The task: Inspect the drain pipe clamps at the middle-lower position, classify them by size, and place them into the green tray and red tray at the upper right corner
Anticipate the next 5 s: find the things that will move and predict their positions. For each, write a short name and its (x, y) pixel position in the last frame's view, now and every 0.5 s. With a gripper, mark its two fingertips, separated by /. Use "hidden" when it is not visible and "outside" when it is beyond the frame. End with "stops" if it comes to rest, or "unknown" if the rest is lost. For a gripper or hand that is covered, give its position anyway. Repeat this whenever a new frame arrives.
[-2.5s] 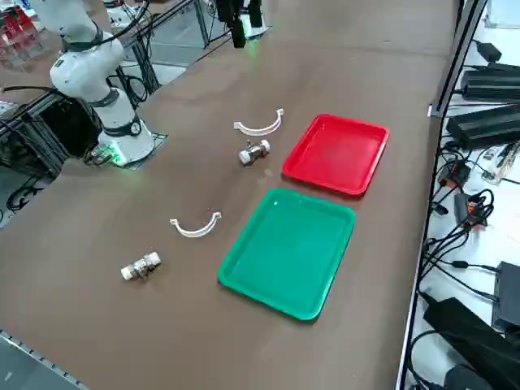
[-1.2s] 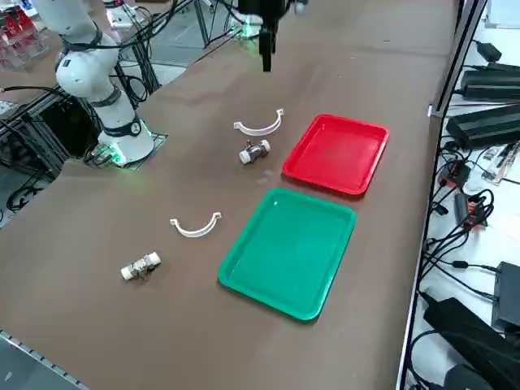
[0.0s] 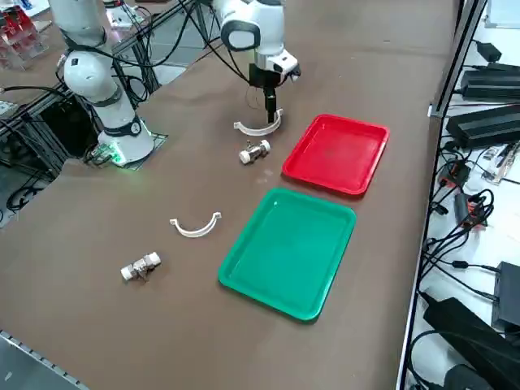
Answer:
larger white curved pipe clamp: (260, 125) (260, 125) (266, 119) (279, 107) (292, 94) (317, 120) (335, 141) (335, 150) (335, 159) stops
gripper: (272, 122)/(269, 109) (271, 132)/(269, 121) (269, 134)/(268, 128) (272, 129)/(272, 127) (288, 102)/(288, 101) (313, 119)/(313, 118) (330, 153)/(330, 152) (327, 165)/(332, 157) (313, 162)/(322, 143) (265, 186)/(272, 165) (218, 222)/(223, 197)

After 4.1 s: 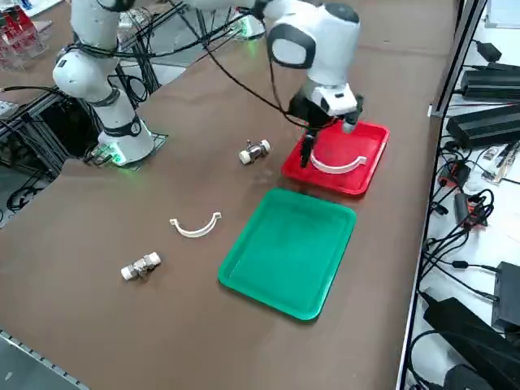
smaller white curved pipe clamp: (196, 227) (196, 227) (196, 227) (196, 227) (196, 227) (204, 220) (214, 210) (242, 216) (269, 237) (275, 252) (275, 252)
gripper: (303, 166)/(312, 147) (252, 195)/(259, 172) (211, 229)/(214, 203) (196, 235)/(198, 213) (192, 241)/(193, 223) (194, 234)/(194, 233) (201, 224)/(201, 223) (239, 218)/(239, 217) (272, 252)/(272, 251) (277, 265)/(277, 252) (295, 242)/(300, 212)

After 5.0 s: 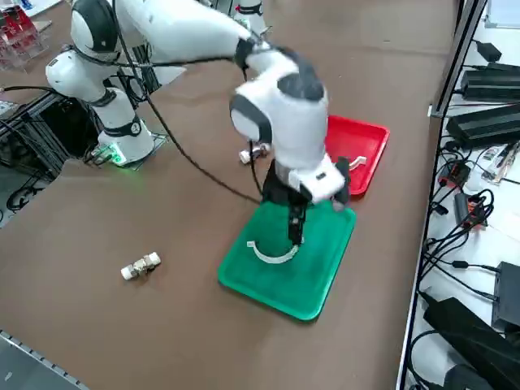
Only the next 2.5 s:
gripper: (295, 242)/(300, 212) (310, 161)/(318, 133) (288, 79)/(300, 54) (272, 54)/(285, 33) (250, 47)/(265, 29) (233, 47)/(250, 29)

